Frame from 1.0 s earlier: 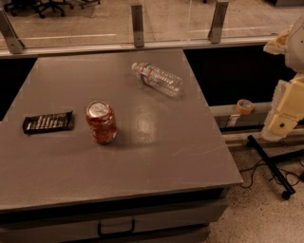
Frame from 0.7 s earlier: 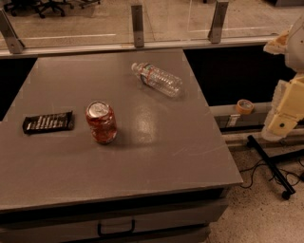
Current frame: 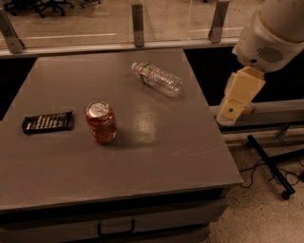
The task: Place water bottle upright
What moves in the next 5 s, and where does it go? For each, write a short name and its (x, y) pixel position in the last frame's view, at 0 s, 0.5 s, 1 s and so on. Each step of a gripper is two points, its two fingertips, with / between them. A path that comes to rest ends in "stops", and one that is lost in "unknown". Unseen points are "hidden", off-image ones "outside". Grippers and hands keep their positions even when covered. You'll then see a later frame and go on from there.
clear plastic water bottle: (158, 79) (158, 79) (158, 79) (158, 79) (158, 79) (158, 79) (158, 79) (155, 80) (150, 77) (147, 69) (143, 67)
robot gripper with yellow fingers: (223, 122)/(234, 51) (198, 105)/(221, 50) (179, 91)/(212, 47) (174, 92)/(210, 51) (162, 93)/(204, 62) (151, 92)/(189, 63) (143, 93)/(174, 67) (145, 91)/(162, 74) (145, 88)/(155, 75) (144, 81)/(153, 66) (139, 79)/(147, 65)

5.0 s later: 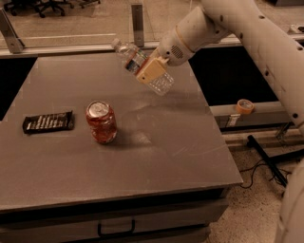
clear plastic water bottle: (143, 67) (142, 63) (140, 61) (134, 61) (123, 59) (126, 67) (129, 72) (131, 75) (133, 77) (133, 80) (131, 83)
robot gripper with yellow fingers: (139, 79)/(147, 65) (137, 77)/(143, 63) (133, 76)/(138, 61) (127, 77)/(132, 61) (116, 77)/(122, 59) (118, 84)/(123, 66) (120, 88)/(125, 71) (121, 89)/(126, 73) (123, 91)/(128, 75) (124, 98)/(130, 75) (127, 111)/(135, 68)

